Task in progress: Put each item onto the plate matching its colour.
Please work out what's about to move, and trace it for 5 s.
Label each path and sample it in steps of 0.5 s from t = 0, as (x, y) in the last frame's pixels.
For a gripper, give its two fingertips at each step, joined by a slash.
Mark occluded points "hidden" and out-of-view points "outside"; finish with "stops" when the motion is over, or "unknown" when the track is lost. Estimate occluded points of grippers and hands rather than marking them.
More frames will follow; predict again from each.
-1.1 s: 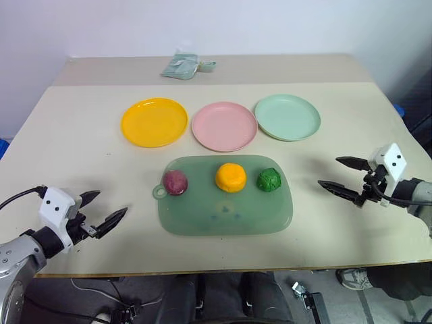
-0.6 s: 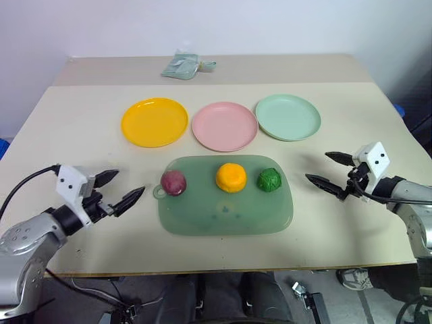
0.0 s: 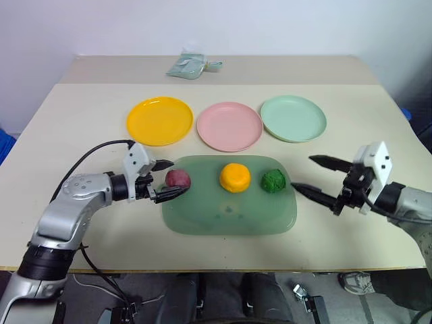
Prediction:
purple round vegetable: (178, 180) (193, 162) (213, 139) (227, 129) (225, 132) (229, 134) (230, 132) (233, 134) stops
yellow-orange round fruit: (235, 178) (235, 178) (235, 178) (236, 176) (240, 170) (242, 167) (243, 166) (221, 143) (171, 106) (163, 118) (163, 120)
green round vegetable: (273, 181) (273, 181) (273, 181) (274, 181) (276, 181) (277, 182) (277, 182) (277, 182) (277, 182) (277, 182) (286, 163)
left gripper: (174, 163)/(190, 187) (188, 145)/(202, 169) (204, 121)/(218, 144) (217, 122)/(228, 145) (206, 116)/(216, 132) (192, 112)/(204, 125) (237, 149)/(247, 176) (214, 133)/(227, 153) (164, 96)/(185, 110) (160, 98)/(183, 117) (201, 152)/(216, 181)
right gripper: (308, 157)/(290, 184) (297, 166)/(278, 192) (291, 168)/(271, 193) (296, 167)/(276, 192) (298, 167)/(277, 192) (296, 166)/(275, 191) (291, 166)/(271, 190) (291, 168)/(270, 191) (291, 167)/(270, 191) (290, 163)/(269, 187) (293, 152)/(276, 170)

